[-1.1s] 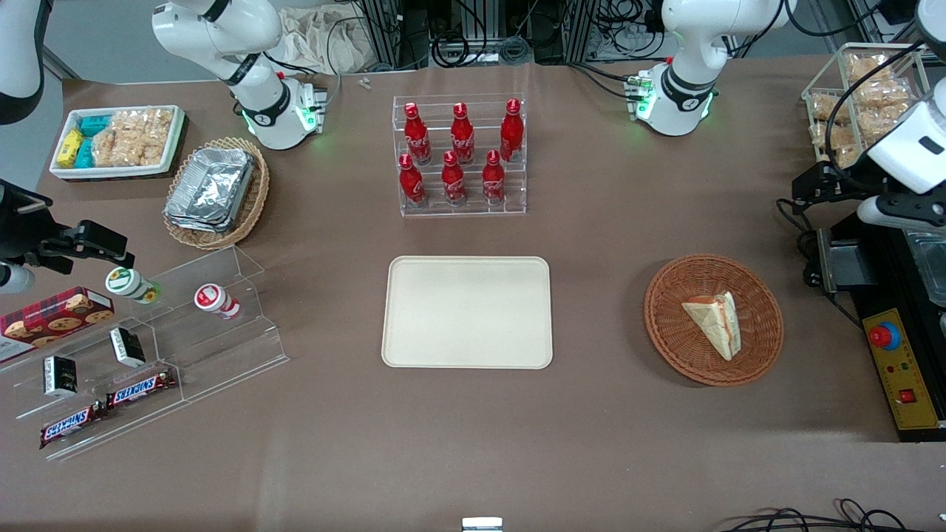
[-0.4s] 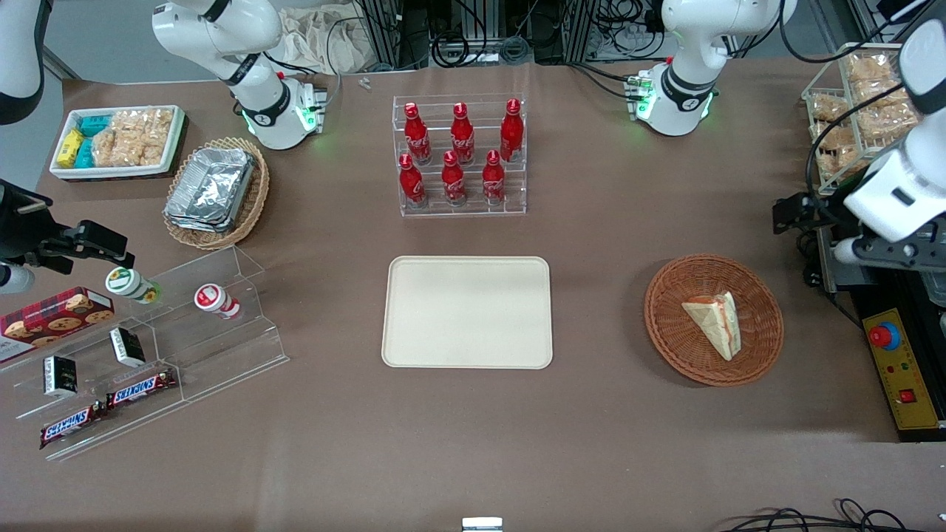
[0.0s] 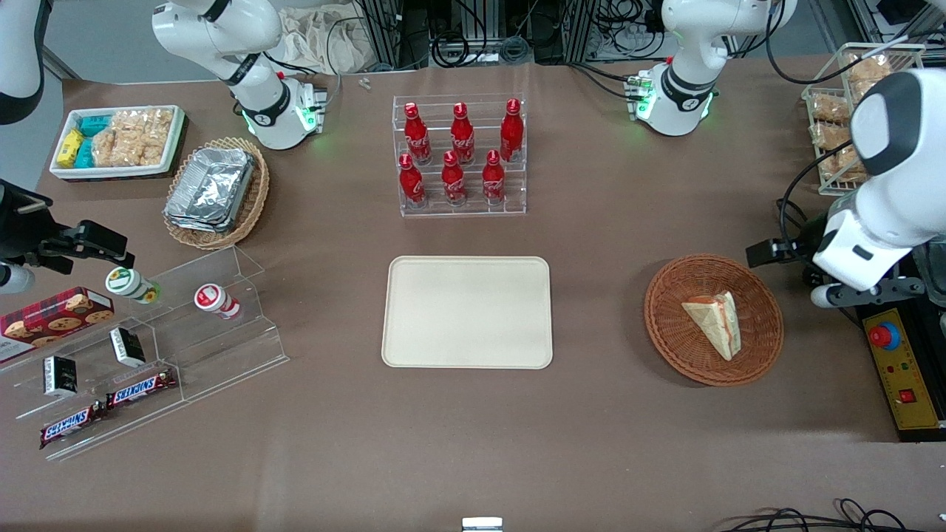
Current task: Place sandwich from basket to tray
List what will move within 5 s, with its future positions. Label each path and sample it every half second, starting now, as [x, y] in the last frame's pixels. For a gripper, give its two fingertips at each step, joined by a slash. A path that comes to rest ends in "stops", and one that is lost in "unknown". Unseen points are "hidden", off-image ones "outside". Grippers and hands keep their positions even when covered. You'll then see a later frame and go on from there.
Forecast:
wrapped triangular sandwich: [715, 322] [715, 322] [715, 322] [715, 322] [724, 316] [737, 306] [751, 296] [718, 253] [612, 256] [540, 287] hidden
gripper: [753, 270]/[804, 264] [728, 312]/[764, 292] [715, 330]/[747, 308] [711, 331]/[741, 308] [704, 333]/[731, 311] [711, 330]/[721, 321] [739, 308]/[745, 302] [727, 247]/[738, 243] [603, 232]/[614, 231] [537, 270]/[546, 270] [520, 298]/[528, 297]

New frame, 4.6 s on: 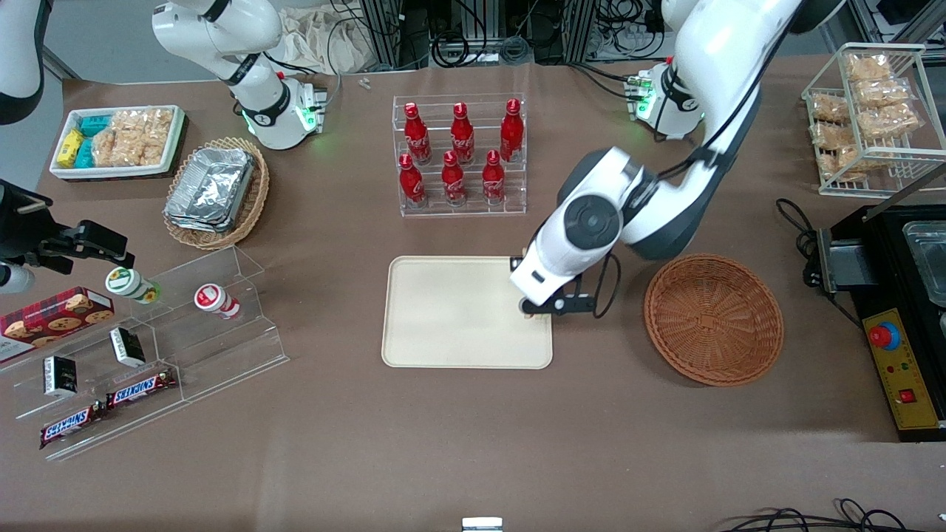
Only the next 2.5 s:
wrapped triangular sandwich: [532, 291] hidden hidden hidden [523, 310] [523, 310]
gripper: [533, 275]/[543, 275] [518, 299]/[527, 298] [518, 304]/[530, 303] [507, 314]/[547, 310] [570, 295]/[618, 282] [666, 271]/[719, 258]

